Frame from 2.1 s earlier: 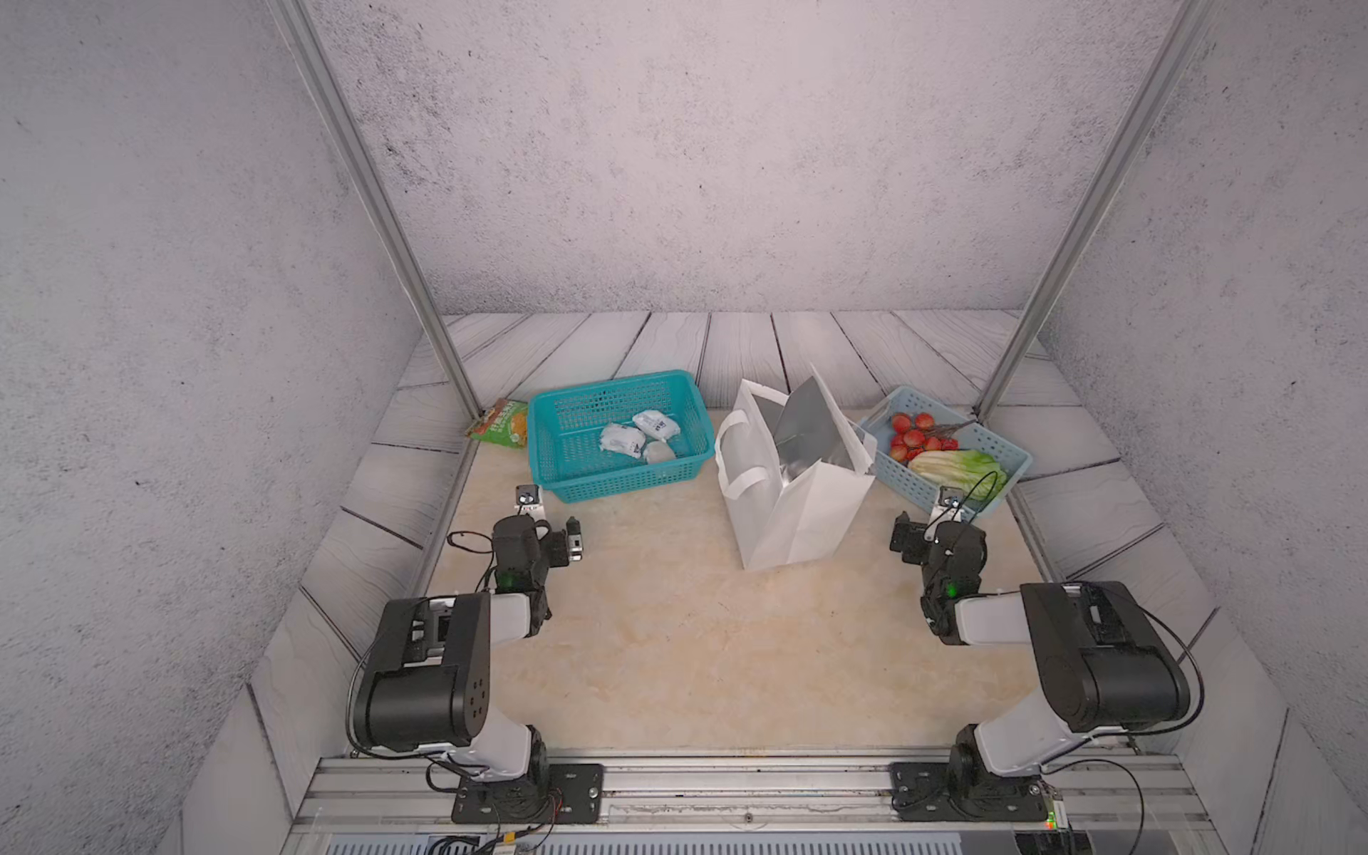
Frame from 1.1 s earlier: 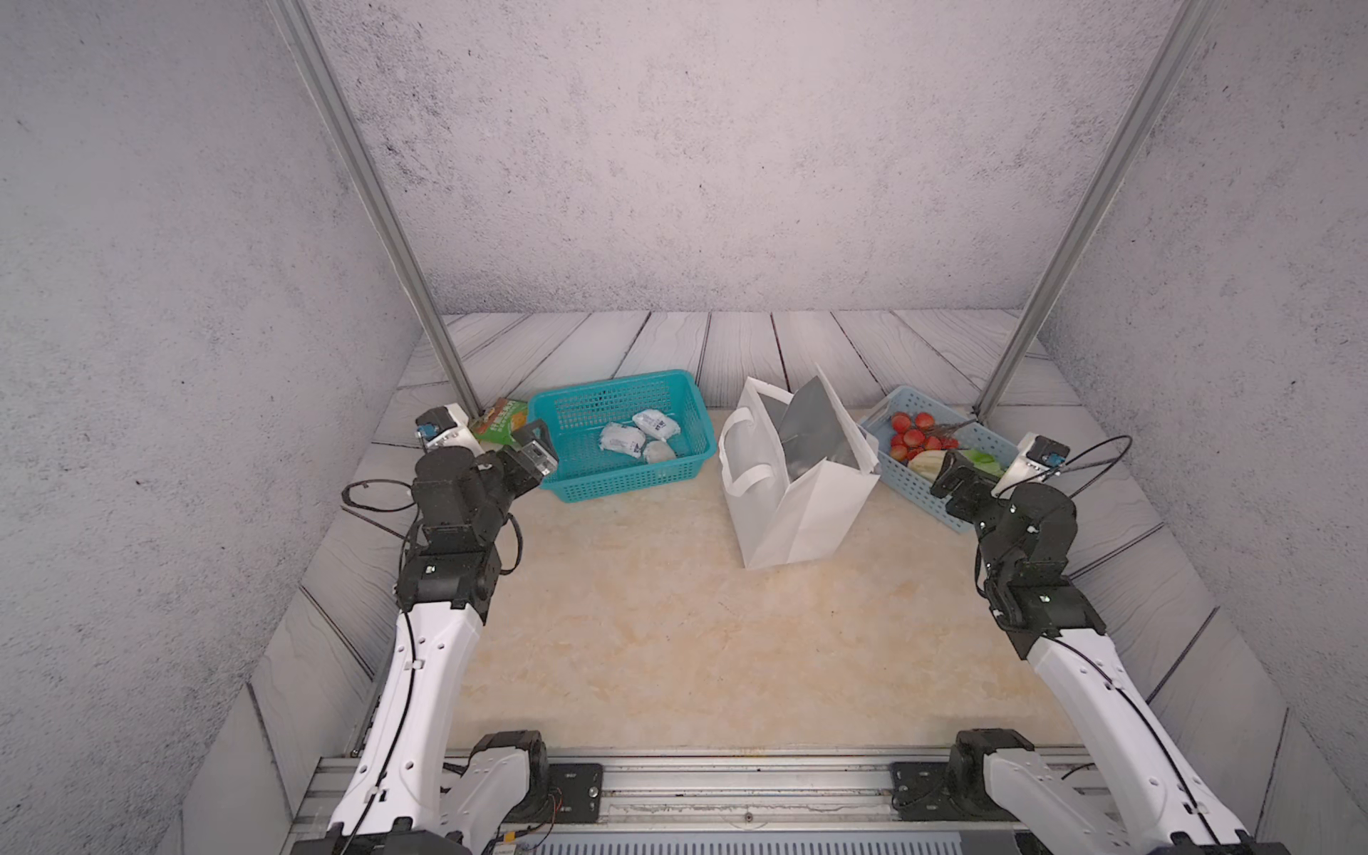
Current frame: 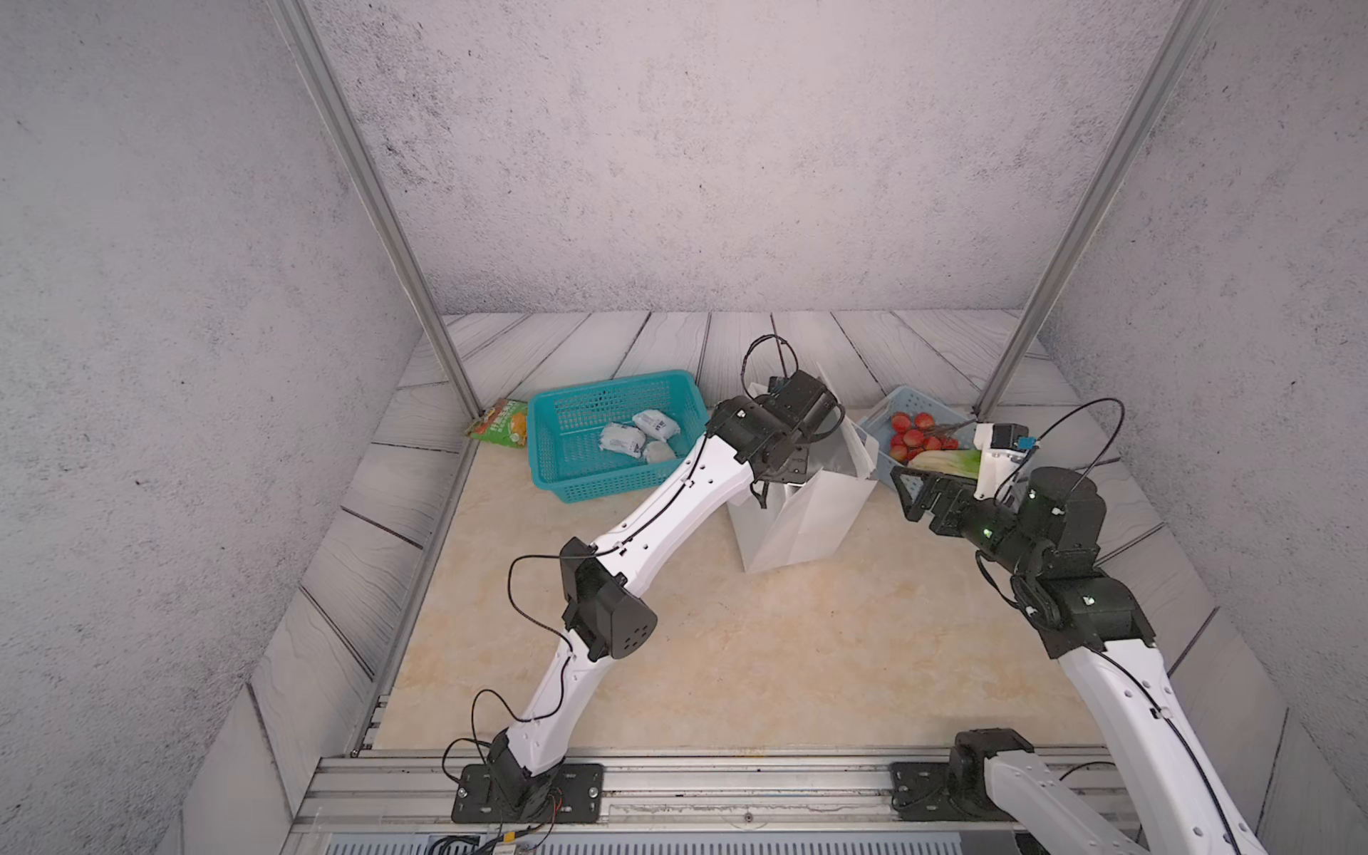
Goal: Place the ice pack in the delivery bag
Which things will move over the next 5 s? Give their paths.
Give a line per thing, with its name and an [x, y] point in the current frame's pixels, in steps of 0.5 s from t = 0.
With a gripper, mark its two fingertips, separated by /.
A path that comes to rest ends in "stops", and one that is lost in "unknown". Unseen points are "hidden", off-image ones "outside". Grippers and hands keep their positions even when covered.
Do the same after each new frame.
white insulated delivery bag: [799, 477] [787, 496] [810, 468] [831, 494] [830, 494] [841, 488] [878, 490] [902, 498] [878, 497] stops
teal plastic basket: [620, 434] [620, 434] [620, 434] [620, 434] [620, 434] [620, 434] [620, 434] [619, 432] [620, 445] [626, 483] [632, 520]
white ice pack: [622, 440] [622, 440] [622, 440] [622, 440] [622, 440] [622, 440] [622, 440] hidden hidden hidden [628, 530]
robot's left gripper: [754, 460]/[789, 465] [755, 463]/[755, 463] [774, 454]/[774, 453] [792, 477]/[793, 477] [795, 471]/[795, 471] [794, 471]/[795, 471] [767, 448]/[808, 454] [633, 433]/[685, 443] [640, 454]/[679, 478] [637, 464]/[664, 483] [675, 529]/[697, 544]
robot's right gripper: [894, 471]/[940, 478] [873, 481]/[895, 504] [876, 506]/[904, 541] [867, 471]/[923, 481] [882, 470]/[916, 475] [885, 505]/[887, 505] [934, 466]/[934, 467] [943, 472]/[943, 472] [925, 477]/[926, 477] stops

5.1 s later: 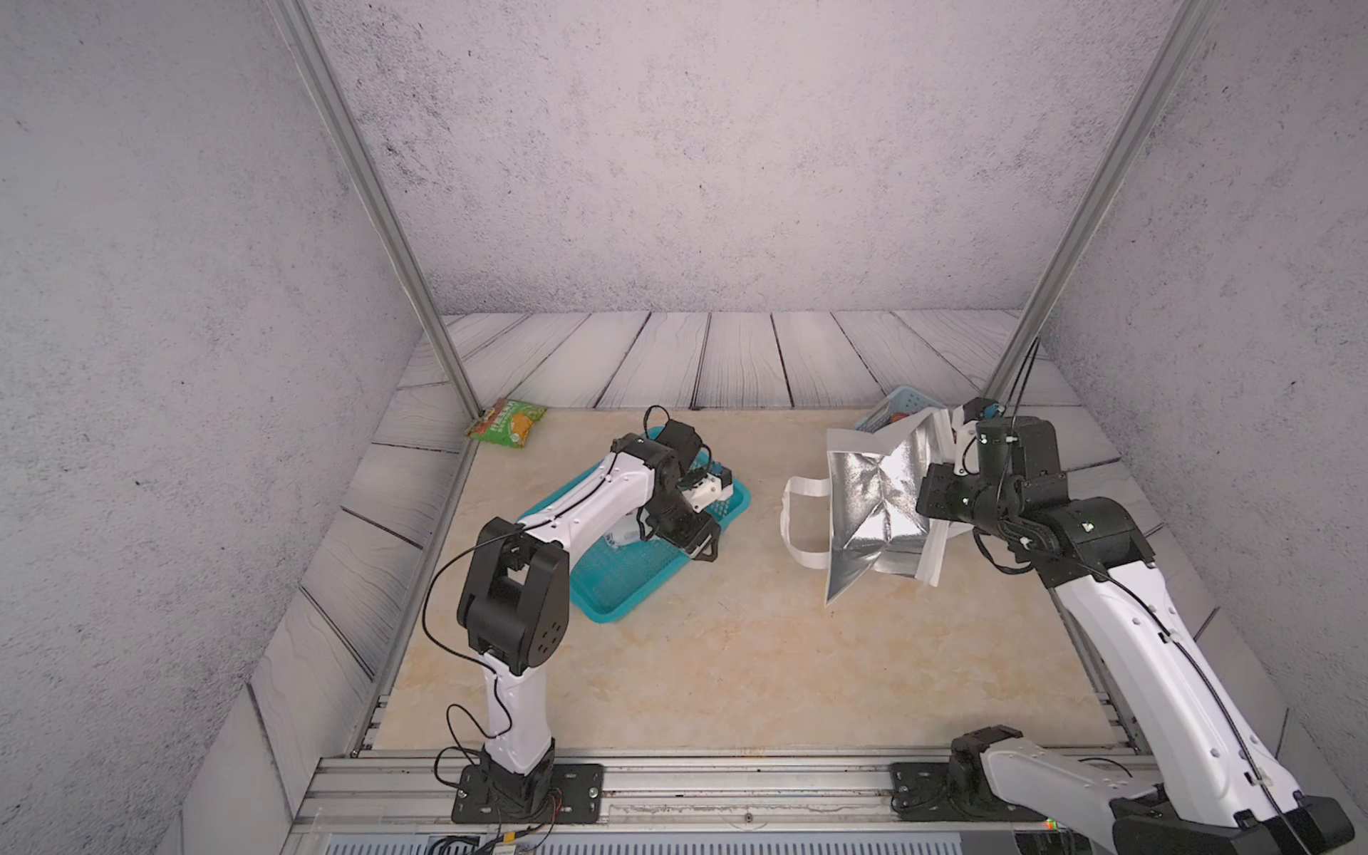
white insulated delivery bag: [885, 502] [864, 507] [846, 511] [846, 510] [845, 509] [842, 507] [838, 504] stops
teal plastic basket: [633, 528] [640, 543] stops
greyish ice pack: hidden hidden [697, 547] [696, 546] [695, 545] hidden hidden hidden hidden [817, 509] [818, 510]
white ice pack: [628, 530] [633, 544] [637, 556] [637, 555] [637, 554] hidden hidden hidden hidden [639, 556] [638, 556]
robot's left gripper: [691, 543]/[713, 558] [639, 501]/[683, 503] [666, 548]/[703, 539] [681, 558]/[708, 530] [685, 554]/[703, 532] [693, 479]/[720, 456] [813, 483]/[851, 484] [810, 477]/[854, 486] [795, 472]/[845, 487] [620, 547]/[665, 529] [635, 527]/[677, 533]
robot's right gripper: [928, 479]/[928, 479] [893, 488]/[893, 489] [888, 489]/[888, 489] [886, 491]/[887, 491] [886, 491]/[886, 491] [875, 491]/[875, 491] [866, 487]/[866, 487] [879, 486]/[879, 486] stops

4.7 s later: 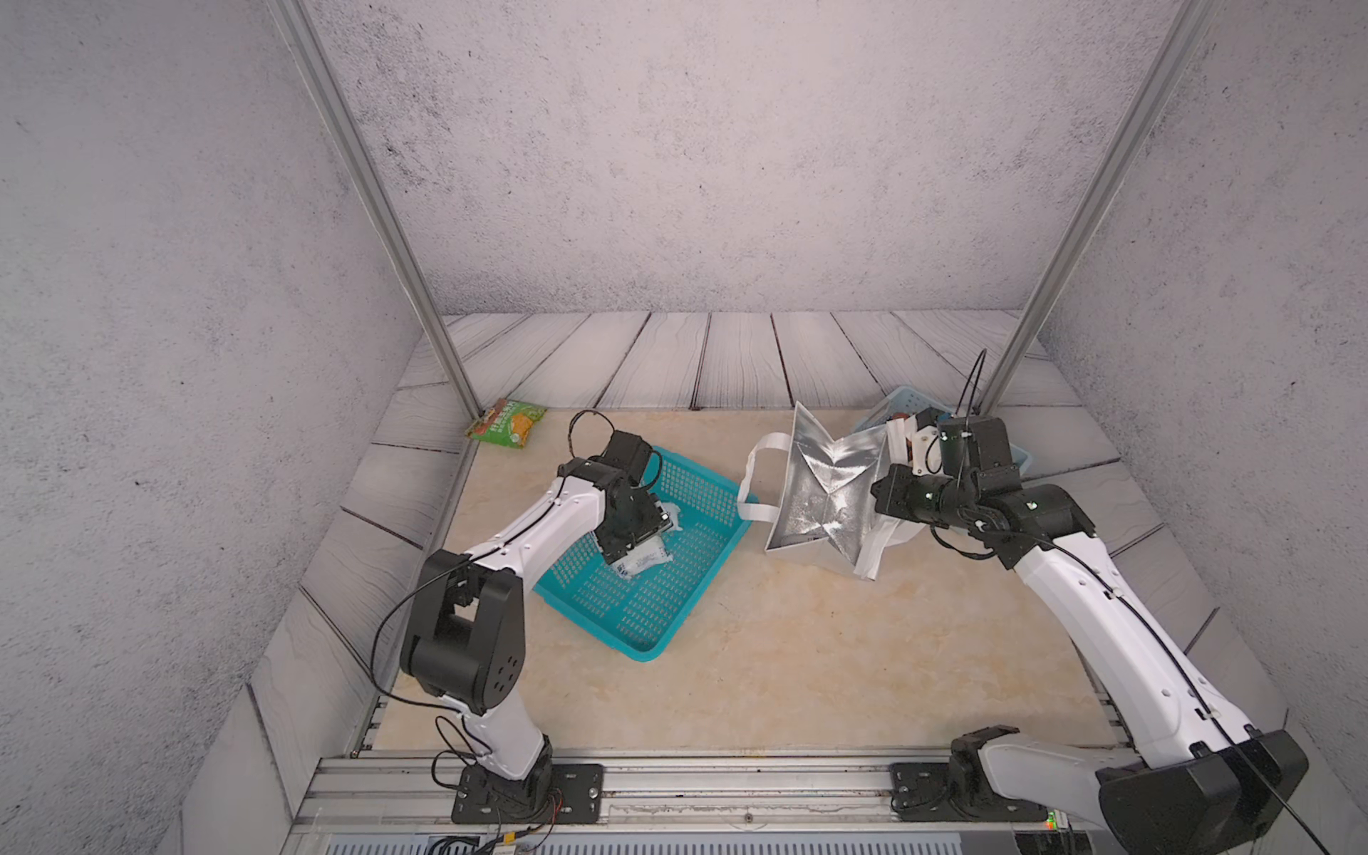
white ice pack: [639, 556] [637, 556] [628, 558] [659, 511] [787, 486] [830, 516] [812, 531] stops
robot's left gripper: [626, 552]/[662, 530] [621, 529]/[656, 552] [625, 543]/[649, 566] [631, 545]/[656, 561] [810, 479]/[839, 496] [810, 500]/[844, 525] [754, 467]/[808, 497] [630, 555]/[666, 529] [630, 533]/[659, 505] [636, 523]/[664, 498] [645, 519]/[666, 502]

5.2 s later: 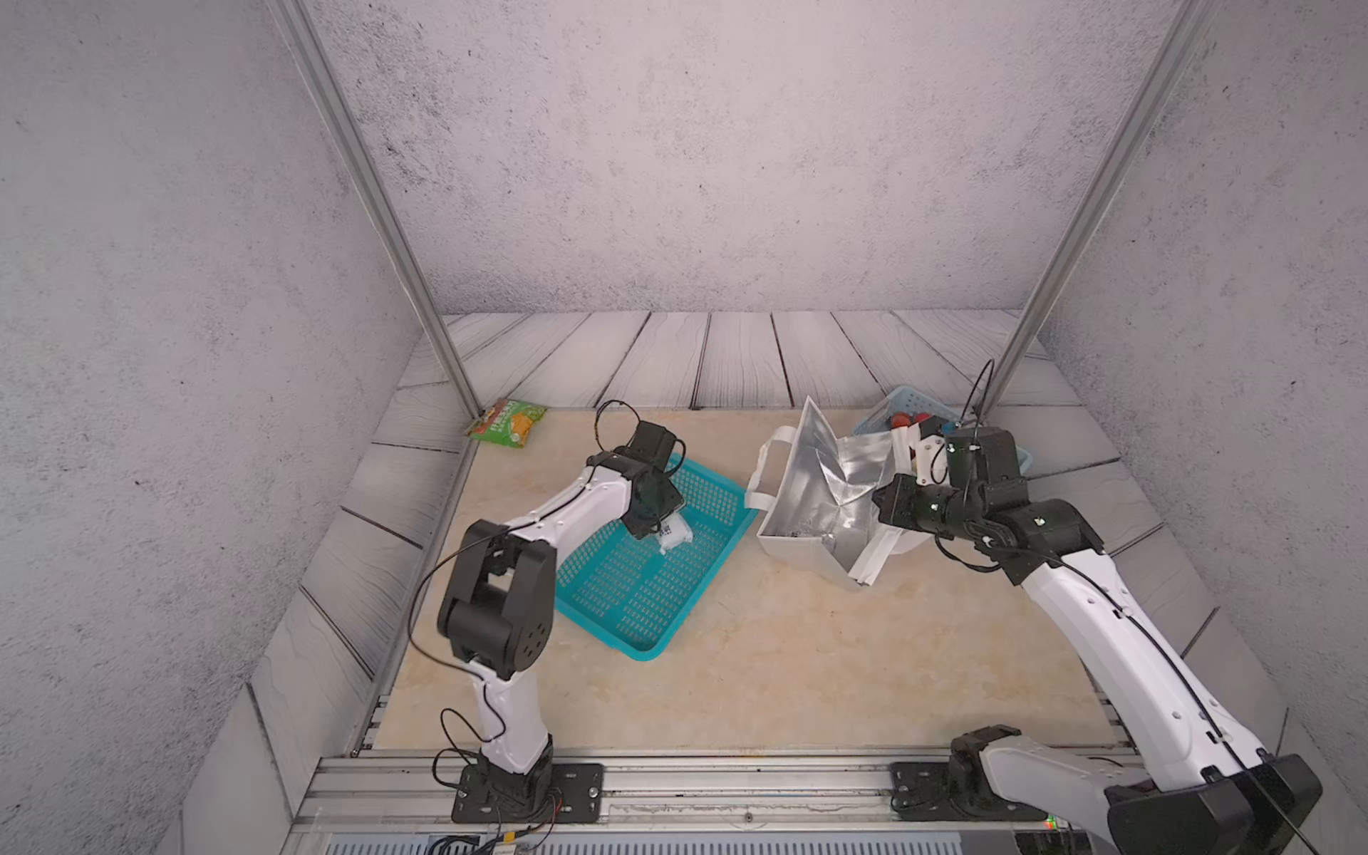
white insulated delivery bag: [831, 498] [832, 504] [833, 510] [833, 512] [832, 511] [838, 514] [808, 534] [795, 534] stops
white ice pack: [671, 530] [721, 537] [771, 543] [803, 547] [805, 545] hidden hidden hidden hidden hidden hidden
robot's left gripper: [650, 524]/[673, 507] [799, 438]/[833, 438] [815, 457]/[862, 473] [689, 427]/[752, 443] [773, 485]/[796, 492] [803, 504]/[804, 505] [810, 537]/[810, 537] [754, 518]/[787, 509] [638, 536]/[680, 570] [689, 562]/[716, 607] [750, 585]/[750, 585]
robot's right gripper: [873, 496]/[873, 496] [868, 495]/[868, 495] [876, 507]/[877, 507] [874, 505]/[874, 505] [873, 504]/[873, 504] [883, 493]/[883, 493] [843, 499]/[844, 499] [863, 495]/[900, 497] [853, 565]/[882, 554] [839, 610]/[866, 579] [829, 563]/[839, 556]

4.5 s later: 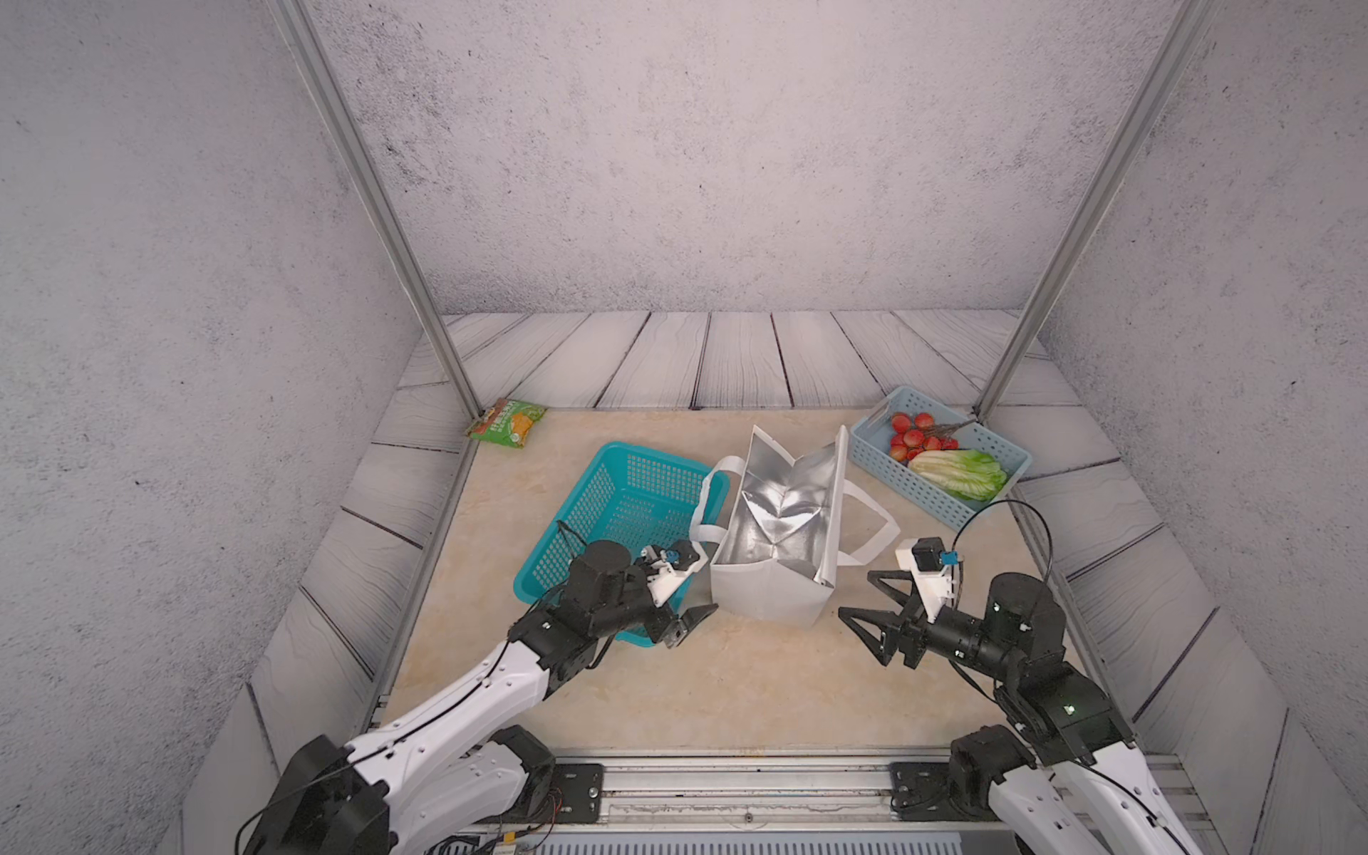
white insulated delivery bag: [784, 524] [788, 529] [792, 541] [792, 560] [789, 569] [789, 571] [789, 571] [789, 573] [795, 577] [802, 581] [806, 584]
robot's left gripper: [689, 562]/[715, 607] [750, 585]/[750, 585] [835, 616]/[840, 630] [716, 460]/[762, 524] [824, 454]/[821, 521] [835, 472]/[830, 510] [832, 490]/[831, 491] [827, 494]/[827, 495] [801, 514]/[801, 515] [792, 514]/[792, 515] [790, 512]/[791, 513]
robot's right gripper: [839, 610]/[866, 579] [829, 563]/[839, 556] [872, 537]/[874, 537] [875, 563]/[910, 543] [898, 524]/[935, 516] [886, 550]/[911, 562] [852, 557]/[879, 590] [870, 578]/[871, 579] [892, 554]/[913, 559] [860, 527]/[898, 505] [844, 496]/[856, 478]

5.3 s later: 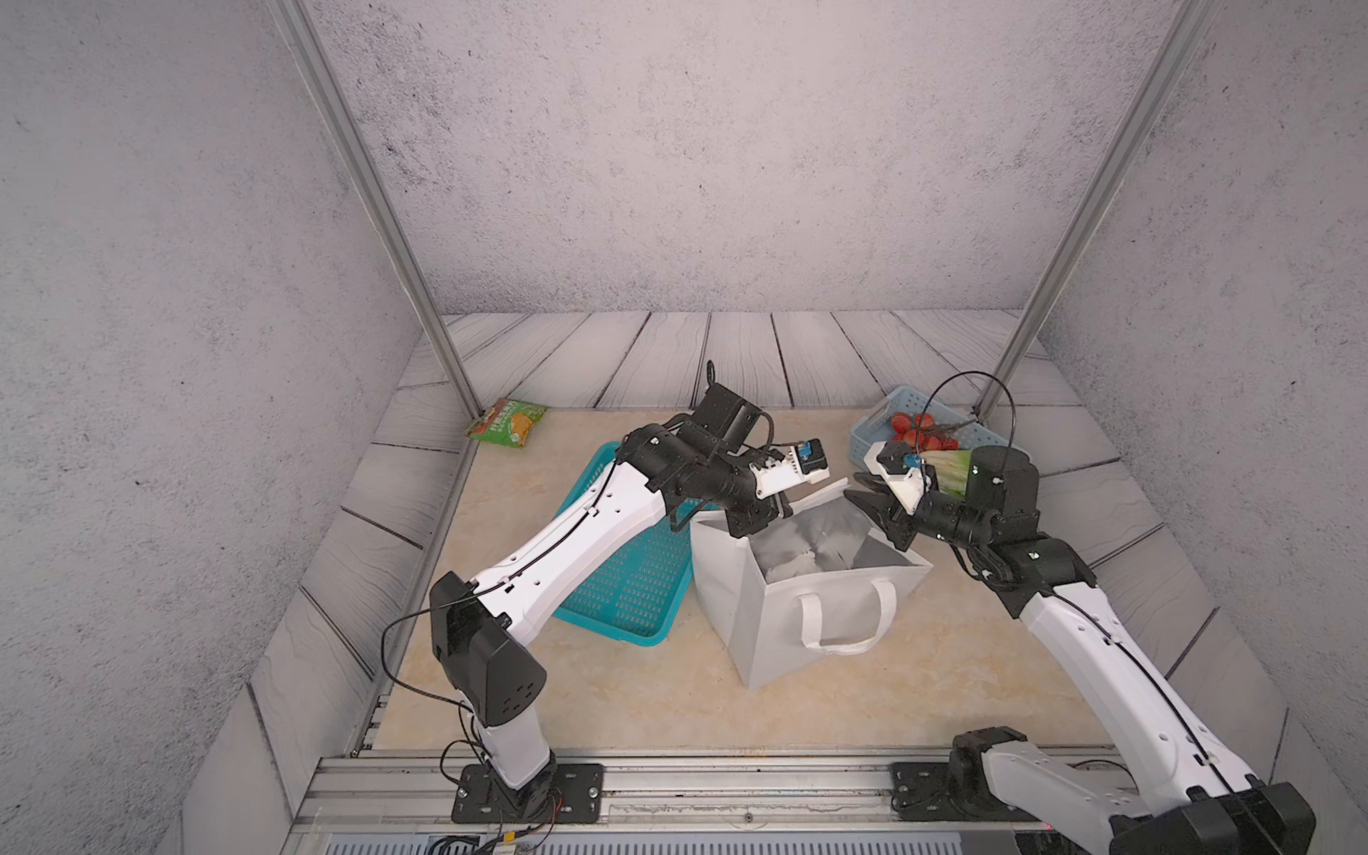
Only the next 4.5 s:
robot's right gripper: [845, 493]/[854, 480] [847, 486]/[847, 486] [841, 508]/[841, 508] [849, 509]/[860, 498] [843, 501]/[855, 485] [843, 495]/[849, 487] stops

